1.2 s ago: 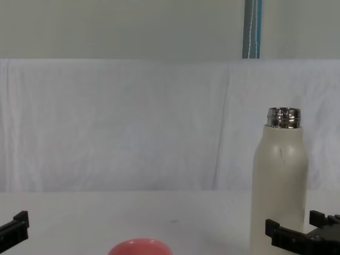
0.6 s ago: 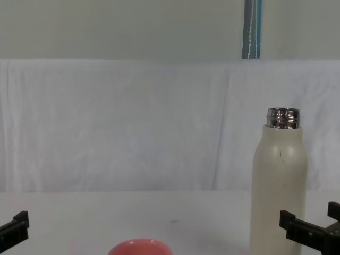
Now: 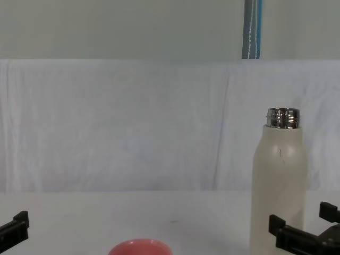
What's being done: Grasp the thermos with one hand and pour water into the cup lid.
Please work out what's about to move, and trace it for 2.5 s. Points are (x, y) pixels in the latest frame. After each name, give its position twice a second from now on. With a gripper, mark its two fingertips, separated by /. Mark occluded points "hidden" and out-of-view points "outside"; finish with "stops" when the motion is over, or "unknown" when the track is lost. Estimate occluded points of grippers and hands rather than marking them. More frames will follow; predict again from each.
right gripper: (273, 223)/(322, 210) (265, 225)/(314, 211) stops

